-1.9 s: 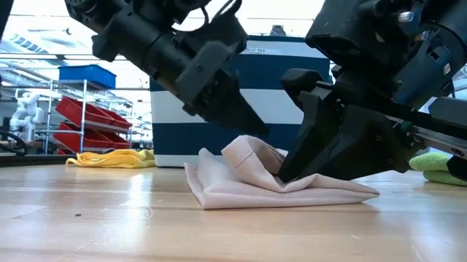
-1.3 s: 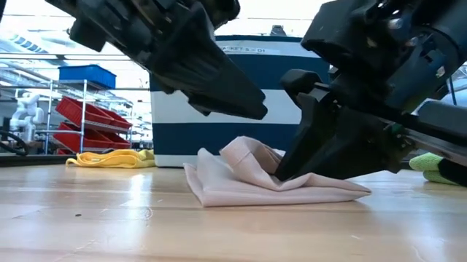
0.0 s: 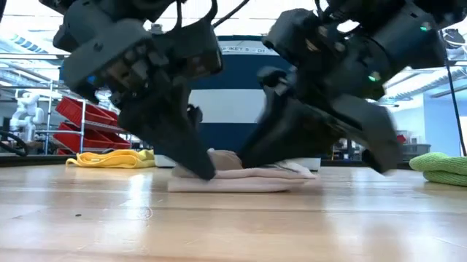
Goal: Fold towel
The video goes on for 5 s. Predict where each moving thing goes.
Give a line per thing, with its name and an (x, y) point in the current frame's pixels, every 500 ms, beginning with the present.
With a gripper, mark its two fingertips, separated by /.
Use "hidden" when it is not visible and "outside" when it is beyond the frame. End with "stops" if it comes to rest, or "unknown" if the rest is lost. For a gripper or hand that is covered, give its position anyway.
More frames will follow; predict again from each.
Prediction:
pale pink towel: (239, 174) (234, 174) (227, 174) (215, 172) (213, 172) (213, 172) (213, 172) (207, 169) (208, 167) (212, 167) (212, 165)
robot's left gripper: (217, 167)/(213, 164) (216, 183)/(213, 182) (190, 197)/(182, 199) (172, 156)/(159, 155) (219, 136)/(212, 130) (217, 175)/(210, 174) (217, 175)/(211, 173) (213, 176)/(205, 175) (210, 178)/(202, 177) stops
robot's right gripper: (243, 162)/(238, 155) (262, 180)/(257, 171) (269, 179)/(262, 174) (257, 147)/(245, 146) (293, 165)/(285, 160) (286, 170)/(280, 163) (288, 186)/(278, 177) (279, 164)/(279, 164) (231, 121)/(231, 121) (270, 145)/(262, 135) (285, 154)/(275, 147)

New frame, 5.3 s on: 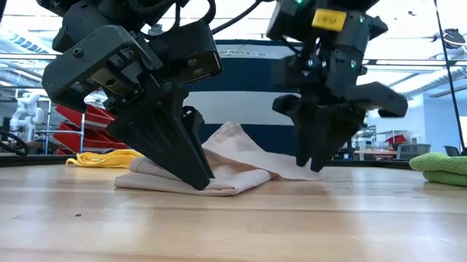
pale pink towel: (212, 165) (211, 165) (206, 164) (205, 163) (204, 164) (204, 164) (201, 164) (201, 164) (196, 170) (198, 171) (224, 165)
robot's left gripper: (209, 179)/(201, 178) (209, 179)/(201, 178) (209, 179)/(201, 178) (208, 180)/(200, 179) (208, 180)/(200, 178) (208, 179)/(200, 178) (209, 175)/(199, 173) (210, 173)/(201, 171) (210, 172)/(200, 171) (194, 123)/(182, 115) (159, 181)/(146, 182)
robot's right gripper: (313, 168)/(301, 165) (315, 182)/(311, 182) (267, 135)/(267, 135) (253, 129)/(253, 129) (247, 123)/(243, 116) (252, 123)/(246, 119) (272, 155)/(265, 151) (236, 129)/(235, 127) (239, 171)/(238, 167) (266, 167)/(260, 163) (300, 182)/(291, 182)

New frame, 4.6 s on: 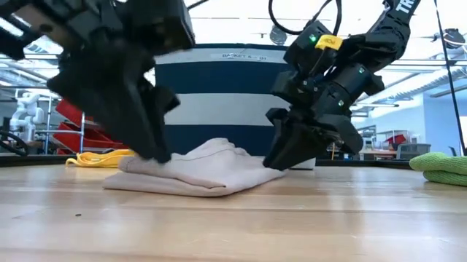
pale pink towel: (198, 171) (231, 164) (256, 169) (259, 173) (260, 178) (274, 181) stops
robot's left gripper: (170, 149)/(155, 142) (157, 181)/(143, 184) (135, 173)/(116, 175) (156, 145)/(137, 145) (155, 161)/(138, 162) (177, 141)/(163, 141) (145, 123)/(140, 130) (173, 139)/(171, 145) (172, 136)/(171, 144) (160, 128)/(165, 141) (167, 132)/(172, 146)
robot's right gripper: (270, 171)/(264, 167) (314, 183)/(302, 184) (395, 155)/(370, 162) (325, 119)/(311, 120) (327, 181)/(315, 179) (357, 167)/(340, 167) (344, 98)/(325, 103) (358, 99)/(336, 104) (358, 99)/(335, 104) (370, 96)/(344, 101) (381, 94)/(353, 98)

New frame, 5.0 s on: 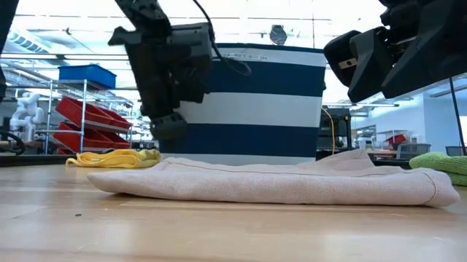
yellow towel: (115, 159) (115, 159) (115, 159) (115, 159) (115, 159) (104, 156) (122, 134) (170, 116) (218, 107) (241, 125) (259, 144)
robot's left gripper: (167, 132)/(172, 146) (174, 141)/(176, 152) (131, 136)/(131, 141) (131, 152)/(130, 156) (130, 168)/(128, 170) (121, 162)/(121, 162) (149, 83)/(149, 83) (191, 80)/(191, 80) (239, 57)/(239, 57) (276, 71)/(276, 70) (311, 119)/(314, 113)
robot's right gripper: (381, 94)/(353, 98) (381, 94)/(353, 99) (376, 90)/(349, 95) (369, 91)/(343, 96) (369, 91)/(344, 96) (371, 91)/(346, 96) (375, 87)/(348, 92) (376, 88)/(349, 94) (429, 132)/(398, 133) (444, 95)/(417, 99) outside/(460, 119)

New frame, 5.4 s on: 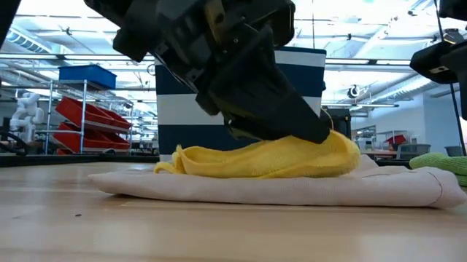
green towel: (451, 169) (451, 169) (451, 169) (452, 168) (453, 168) (447, 157) (436, 124) (434, 118) (432, 116) (429, 113) (414, 108)
robot's left gripper: (321, 135)/(326, 122) (335, 107)/(331, 56) (328, 126)/(333, 93) (328, 126)/(334, 95) (332, 121)/(336, 91) (371, 57)/(386, 33) (349, 69)/(365, 67) (360, 89)/(381, 84) (369, 102)/(398, 101) (372, 111)/(398, 110) (371, 122)/(380, 124)
robot's right gripper: outside outside outside outside outside outside outside outside outside (452, 38)/(450, 38) (448, 38)/(446, 39)

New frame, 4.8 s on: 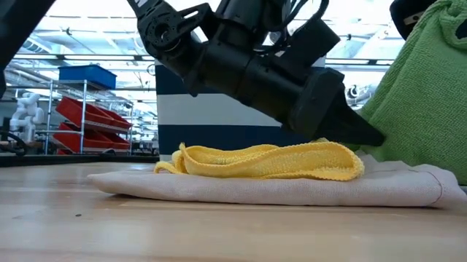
pale pink towel: (279, 183) (279, 183) (279, 183) (279, 183) (279, 183) (279, 183) (279, 183) (272, 185) (268, 186) (258, 186) (246, 187)
yellow towel: (263, 160) (263, 160) (263, 160) (263, 160) (263, 160) (263, 160) (263, 160) (256, 165) (253, 167) (250, 167) (246, 167)
green towel: (428, 109) (395, 106) (362, 103) (325, 101) (296, 106) (281, 115) (271, 124) (283, 147) (286, 153) (279, 153) (270, 153)
robot's left gripper: (366, 126)/(384, 130) (373, 118)/(374, 118) (312, 83)/(312, 84) (263, 66)/(263, 66) (232, 77)/(232, 77) (215, 77)/(215, 77) (201, 98)/(200, 98) (201, 159)/(201, 160) (192, 165)/(189, 167) (201, 162)/(197, 164) (215, 154)/(193, 168)
robot's right gripper: (448, 38)/(447, 39) (449, 41)/(447, 41) (409, 61)/(408, 61) (373, 59)/(371, 58) (334, 80)/(333, 80) (328, 87)/(327, 86) (344, 118)/(342, 118) (369, 148)/(362, 147) (431, 145)/(364, 144) (458, 92)/(362, 93) (418, 174)/(325, 152)

